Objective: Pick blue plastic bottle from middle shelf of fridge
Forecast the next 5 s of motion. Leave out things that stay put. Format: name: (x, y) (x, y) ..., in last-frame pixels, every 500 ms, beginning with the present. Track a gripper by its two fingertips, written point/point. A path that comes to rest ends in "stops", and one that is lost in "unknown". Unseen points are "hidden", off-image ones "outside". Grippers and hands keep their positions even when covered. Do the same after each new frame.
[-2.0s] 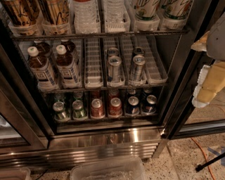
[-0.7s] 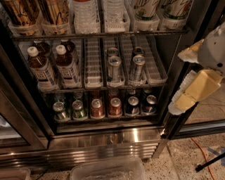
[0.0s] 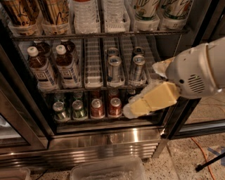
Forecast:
robot gripper with yellow fingers: (126, 112)/(153, 66) (117, 107)/(150, 64) (109, 102)/(147, 61) (105, 100)/(146, 59) (111, 102)/(149, 57) (113, 90)/(154, 51) (115, 87)/(159, 52) (114, 85)/(162, 59) (129, 91)/(175, 81) (118, 87)/(167, 77) (113, 86)/(162, 75)

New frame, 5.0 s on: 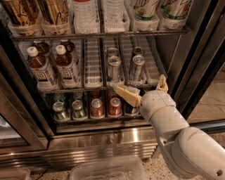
robot gripper with yellow fingers: (113, 86)/(162, 75) (101, 94)/(149, 77) (83, 105)/(132, 84) (74, 108)/(122, 86) (70, 109)/(116, 85) (70, 110)/(112, 82) (69, 110)/(109, 80) (66, 109)/(106, 79) (62, 106)/(102, 77) (58, 101)/(98, 73) (58, 98)/(97, 70)

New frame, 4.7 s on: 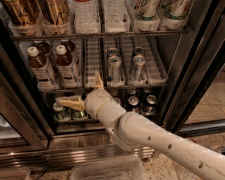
robot gripper with yellow fingers: (57, 100)/(97, 72) (59, 96)/(97, 69) (62, 92)/(94, 69) (65, 87)/(88, 71) (73, 80)/(80, 75) (66, 83)/(81, 71) (61, 84)/(81, 69) (59, 84)/(79, 68) (58, 81)/(77, 67) (58, 78)/(76, 65) (58, 77)/(75, 65)

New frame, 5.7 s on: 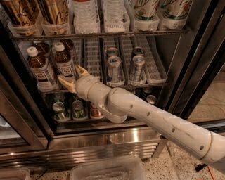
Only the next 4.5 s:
tea bottle with blue label and white cap: (65, 63) (66, 64) (66, 65) (67, 67) (66, 67) (64, 65) (62, 65) (63, 72) (68, 78) (72, 82)
tea bottle with blue label and white cap: (69, 52) (69, 52) (69, 52) (69, 52) (69, 52) (69, 54) (69, 59) (68, 64) (67, 66) (67, 66)
robot gripper with yellow fingers: (58, 76)/(76, 65) (59, 76)/(76, 65) (59, 76)/(76, 65) (59, 75)/(76, 63) (57, 74)/(75, 61) (54, 75)/(72, 59) (53, 79)/(71, 60) (54, 87)/(72, 68) (58, 94)/(76, 74) (62, 99)/(79, 78)

